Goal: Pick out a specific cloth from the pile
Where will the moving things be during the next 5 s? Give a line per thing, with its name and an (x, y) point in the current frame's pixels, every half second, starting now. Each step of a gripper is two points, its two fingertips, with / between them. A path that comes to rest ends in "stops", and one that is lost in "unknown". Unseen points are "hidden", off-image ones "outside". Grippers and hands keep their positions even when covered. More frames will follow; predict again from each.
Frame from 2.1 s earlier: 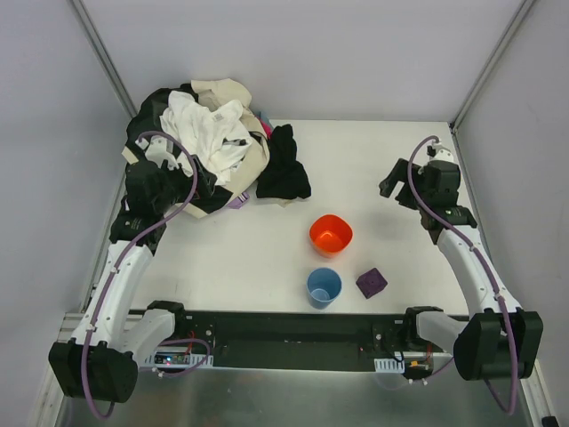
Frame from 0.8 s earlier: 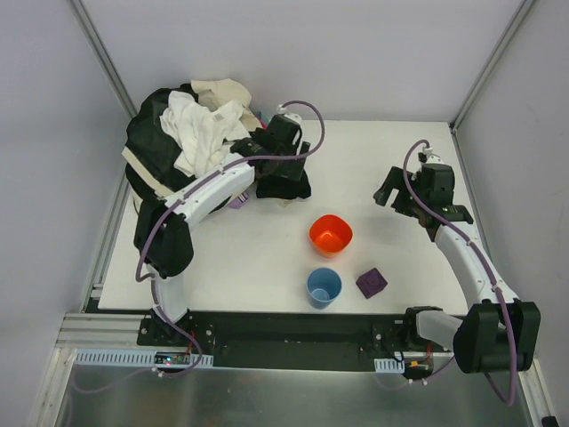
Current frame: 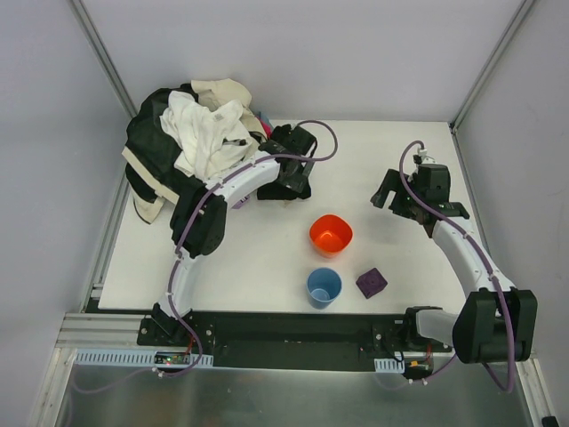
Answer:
black cloth with blue print: (283, 167) (284, 172) (282, 170) (283, 161) (275, 143) (219, 93) (176, 101) (177, 112) (200, 121) (237, 145) (256, 163)
white cloth: (204, 133) (204, 133) (204, 133) (203, 133) (201, 134) (190, 150) (172, 173) (176, 177) (181, 172) (186, 158) (189, 140)
black and cream jacket: (173, 157) (173, 157) (173, 157) (173, 157) (175, 158) (179, 161) (169, 165) (170, 172) (175, 175) (174, 174) (160, 165)
beige trousers: (229, 111) (229, 111) (229, 111) (229, 110) (230, 107) (227, 100) (209, 94) (205, 97) (220, 114) (244, 145) (245, 144)
pink-red cloth: (258, 132) (258, 132) (258, 132) hidden hidden (230, 149) (216, 145) (219, 151) (233, 146) (251, 134) (258, 135)
grey-blue cloth: (260, 129) (260, 129) (260, 129) hidden hidden (250, 140) (233, 132) (234, 135) (247, 141) (268, 151) (276, 156)
robot's left gripper: (268, 176)/(293, 188) (272, 186)/(297, 198) (278, 190)/(292, 193) (284, 191)/(285, 191) (285, 157)/(286, 157) (213, 101)/(214, 101) (156, 143)/(157, 142) (161, 169)/(172, 161) (157, 166)/(183, 151) (209, 160)/(239, 155) (232, 182)/(259, 186)

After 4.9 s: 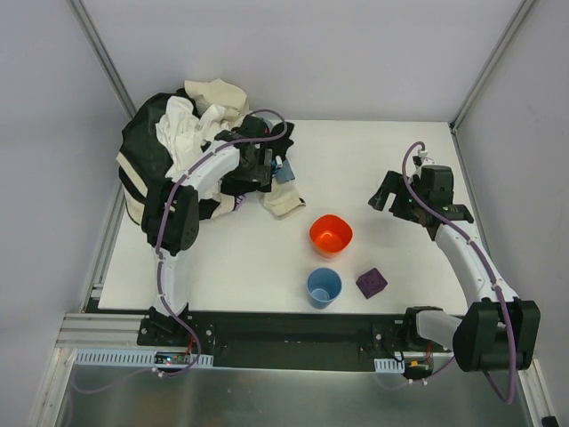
purple shirt: (228, 181) (223, 182) (220, 182) (220, 182) (216, 182) (208, 184) (199, 185) stops
black cloth with blue print: (256, 163) (253, 162) (251, 161) (250, 160) (254, 142) (207, 111) (182, 113) (177, 124) (176, 128) stops
white cloth: (189, 140) (186, 139) (183, 139) (182, 140) (193, 142) (163, 144) (139, 150) (138, 162) (136, 168) stops
black and cream jacket: (160, 165) (156, 163) (154, 162) (154, 162) (165, 160) (169, 156) (160, 160) (159, 167) (158, 171) stops
beige trousers: (245, 144) (243, 144) (241, 144) (241, 144) (246, 146) (252, 151) (242, 145) (235, 139) stops
pink-red cloth: (258, 135) (251, 135) (250, 135) (249, 135) hidden (235, 149) (221, 147) stops
grey-blue cloth: (276, 156) (273, 154) (271, 152) (271, 152) (275, 154) (271, 147) (260, 145) stops
robot's left gripper: (233, 182)/(261, 185) (223, 184)/(251, 186) (199, 180)/(228, 180) (216, 182)/(233, 181) (238, 153)/(241, 153) (192, 117)/(195, 115) (145, 125)/(148, 124) (147, 148)/(150, 147) (152, 150)/(154, 148) (156, 152)/(159, 149) (159, 155)/(165, 151)
robot's right gripper: (373, 201)/(400, 202) (373, 201)/(400, 202) (372, 201)/(399, 202) (372, 201)/(399, 202) (362, 202)/(388, 202) (332, 195)/(358, 191) (301, 193)/(325, 186) (263, 195)/(286, 187) (223, 198)/(245, 195) (219, 205)/(240, 208) (213, 197)/(225, 202)

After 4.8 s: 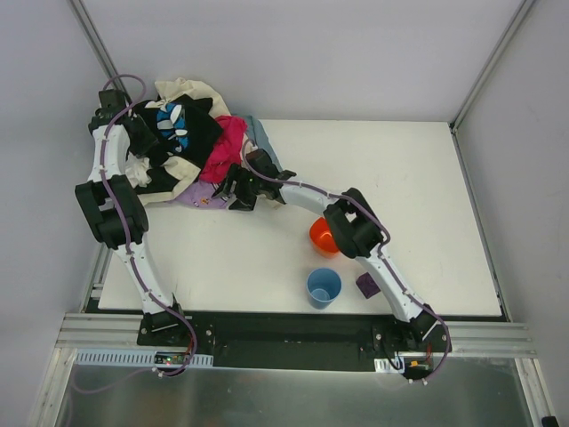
purple shirt: (199, 185) (200, 187) (202, 187) (200, 185) (211, 194) (224, 205) (227, 208) (232, 207) (214, 204) (207, 201) (205, 191)
black cloth with blue print: (179, 129) (179, 129) (180, 129) (182, 129) (193, 134) (203, 141) (199, 141) (197, 137) (174, 131) (165, 132) (167, 138)
white cloth: (136, 170) (137, 171) (138, 172) (139, 174) (143, 176) (146, 171) (149, 156) (154, 152) (122, 151) (109, 152) (111, 155)
black and cream jacket: (160, 174) (161, 175) (162, 176) (162, 178) (167, 182) (170, 185) (169, 179) (171, 178) (143, 162) (132, 156) (134, 158)
beige trousers: (233, 137) (233, 137) (233, 137) (242, 145) (246, 149) (250, 152) (251, 153) (251, 153) (235, 145) (232, 143) (247, 150)
pink-red cloth: (223, 149) (224, 149) (226, 149) (225, 148) (235, 156) (245, 162) (247, 164) (250, 161) (213, 158) (199, 157) (208, 154)
grey-blue cloth: (257, 147) (257, 147) (257, 147) (265, 154) (269, 155) (273, 159) (274, 160) (274, 160) (260, 156) (257, 155) (274, 165)
robot's left gripper: (158, 154)/(163, 150) (160, 157)/(167, 151) (162, 158)/(170, 152) (165, 159)/(172, 153) (161, 163)/(182, 145) (188, 155)/(217, 148) (221, 190)/(249, 192) (227, 190)/(233, 190) (185, 170)/(189, 169) (172, 174)/(176, 172) (176, 176)/(194, 169)
robot's right gripper: (214, 199)/(230, 204) (218, 200)/(220, 202) (222, 198)/(222, 198) (221, 176)/(221, 176) (233, 189)/(233, 189) (251, 222)/(251, 222) (252, 220)/(252, 220) (257, 219)/(257, 219) (261, 211)/(261, 211) (263, 208)/(263, 208) (244, 165)/(244, 165)

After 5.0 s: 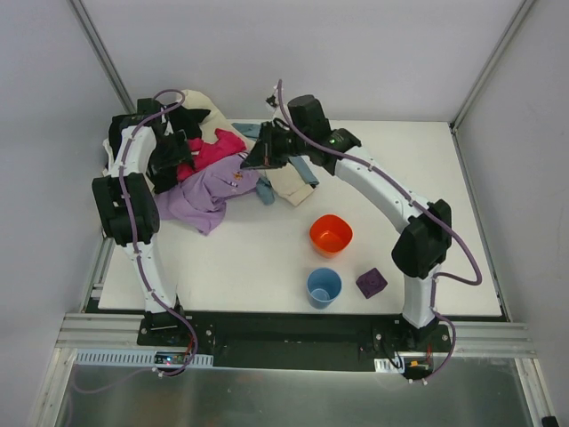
purple shirt: (204, 191) (208, 183) (226, 174) (266, 160) (303, 133) (352, 112) (362, 131) (357, 173) (349, 186) stops
black cloth with blue print: (167, 138) (167, 138) (169, 141) (173, 147) (174, 149) (175, 150) (176, 154) (176, 156) (176, 156) (176, 156) (171, 153)
pink-red cloth: (208, 154) (200, 157) (200, 163) (209, 167) (213, 167) (214, 166) stops
grey-blue cloth: (274, 165) (274, 167) (277, 167) (274, 160) (271, 158) (270, 157) (271, 152) (275, 149) stops
robot's left gripper: (176, 176)/(195, 169) (175, 177)/(199, 167) (178, 177)/(201, 168) (178, 173)/(202, 164) (181, 174)/(205, 165) (182, 175)/(206, 166) (185, 172)/(211, 164) (200, 146)/(228, 141) (204, 163)/(231, 159) (204, 174)/(231, 170) (204, 178)/(231, 175)
robot's right gripper: (243, 163)/(243, 163) (234, 132)/(234, 132) (261, 102)/(261, 102) (292, 67)/(292, 67) (351, 31)/(351, 31) outside (464, 5)/(464, 5) (429, 118)/(429, 118) (411, 144)/(433, 159) (360, 191)/(381, 204) (349, 187)/(365, 204)

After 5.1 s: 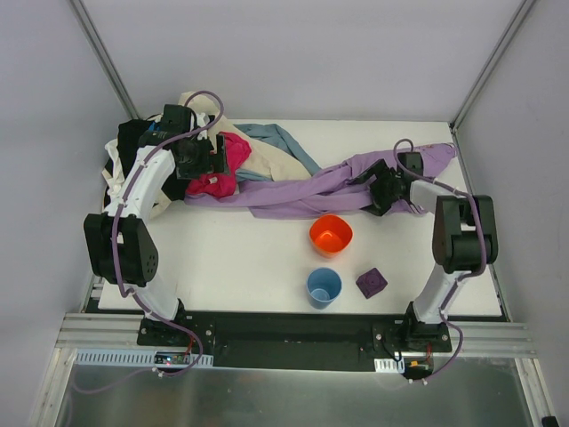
purple shirt: (349, 186) (339, 172) (325, 141) (350, 85) (387, 70) (398, 76) (404, 82) (417, 80) (436, 82) (447, 115) (409, 160)
black cloth with blue print: (170, 152) (170, 152) (170, 152) (175, 148) (197, 152) (204, 153) (191, 144) (185, 144) (156, 144) (135, 145) (135, 145)
white cloth: (114, 165) (114, 165) (114, 165) (124, 163) (145, 190) (148, 186) (149, 185) (144, 185) (122, 188) (107, 190) (107, 190)
black and cream jacket: (139, 166) (139, 166) (139, 166) (150, 174) (164, 182) (156, 188) (147, 191) (145, 192) (137, 195) (130, 192) (130, 192)
beige trousers: (250, 147) (250, 147) (250, 145) (251, 131) (255, 125) (261, 126) (258, 121) (254, 122) (235, 124) (222, 125) (222, 125)
pink-red cloth: (218, 166) (218, 166) (219, 165) (238, 151) (253, 148) (256, 150) (258, 157) (250, 155) (218, 153) (202, 158) (202, 158)
grey-blue cloth: (276, 149) (276, 150) (279, 151) (285, 144) (295, 144) (299, 148) (301, 150) (293, 150) (260, 149) (243, 152) (244, 154)
robot's left gripper: (204, 178)/(231, 175) (204, 177)/(231, 174) (204, 179)/(231, 176) (204, 179)/(231, 176) (205, 179)/(232, 176) (245, 101)/(260, 97) (312, 150)/(312, 150) (289, 155)/(289, 155) (236, 158)/(236, 158) (224, 161)/(225, 161) (226, 138)/(246, 129)
robot's right gripper: (348, 186)/(363, 203) (340, 174)/(342, 176) (341, 127)/(341, 127) (361, 37)/(362, 37) (425, 7)/(425, 7) (426, 22)/(426, 23) (427, 35)/(427, 35) (442, 37)/(442, 37) outside outside (429, 106)/(429, 106)

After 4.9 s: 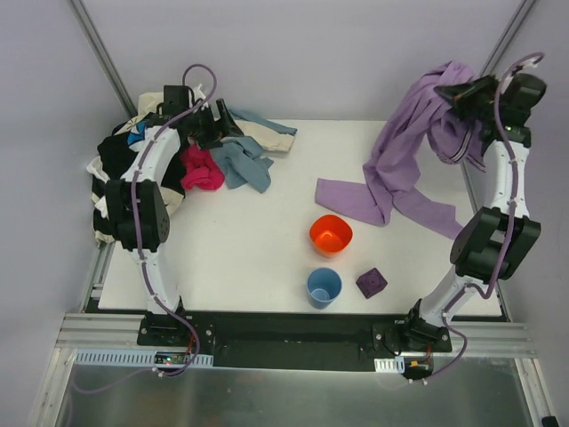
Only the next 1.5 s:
purple shirt: (415, 156) (385, 178) (389, 181) (389, 181)
robot's left gripper: (225, 144)/(244, 135) (224, 136)/(245, 131) (211, 160)/(235, 153) (191, 195)/(218, 188)
robot's right gripper: (441, 88)/(441, 88) (402, 165)/(402, 165) (399, 167)/(421, 181) (396, 190)/(424, 199)

